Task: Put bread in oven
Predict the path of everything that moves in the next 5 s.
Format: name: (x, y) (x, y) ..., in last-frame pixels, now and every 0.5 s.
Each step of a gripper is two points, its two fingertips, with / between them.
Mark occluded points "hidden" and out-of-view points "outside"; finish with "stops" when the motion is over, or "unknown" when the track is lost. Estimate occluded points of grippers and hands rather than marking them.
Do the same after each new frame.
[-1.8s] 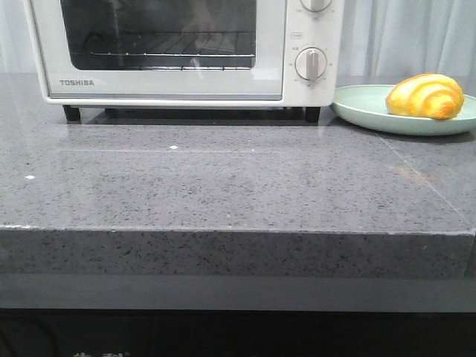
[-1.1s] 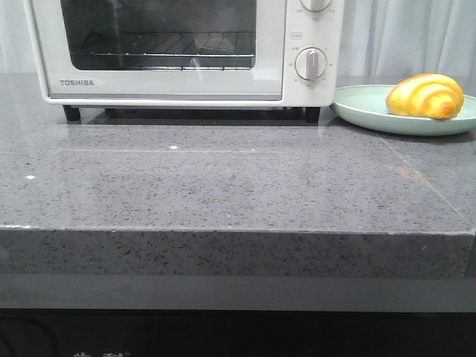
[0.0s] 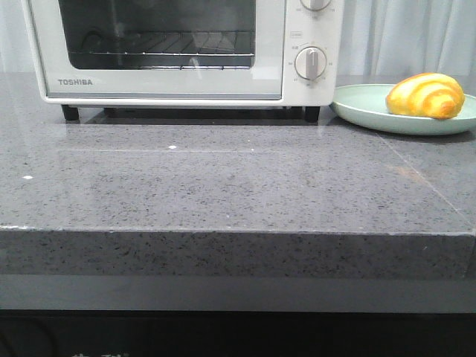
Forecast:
toaster oven door: (159, 39) (159, 39) (159, 39) (159, 39) (152, 45) (148, 113) (147, 125) stops
robot's right gripper: outside outside outside outside outside outside outside outside outside (466, 28)/outside (428, 62)/(472, 82)

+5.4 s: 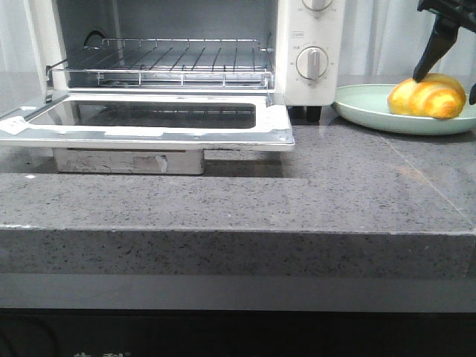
yellow croissant bread: (426, 97) (428, 97) (445, 42) (343, 22) (240, 28) (196, 30) (178, 36) (176, 45) stops
robot's right gripper: (424, 72)/(468, 91) (433, 76)/(456, 86) outside outside/(426, 14) outside (183, 2)/(203, 17) outside/(211, 19) outside/(207, 1) outside outside outside

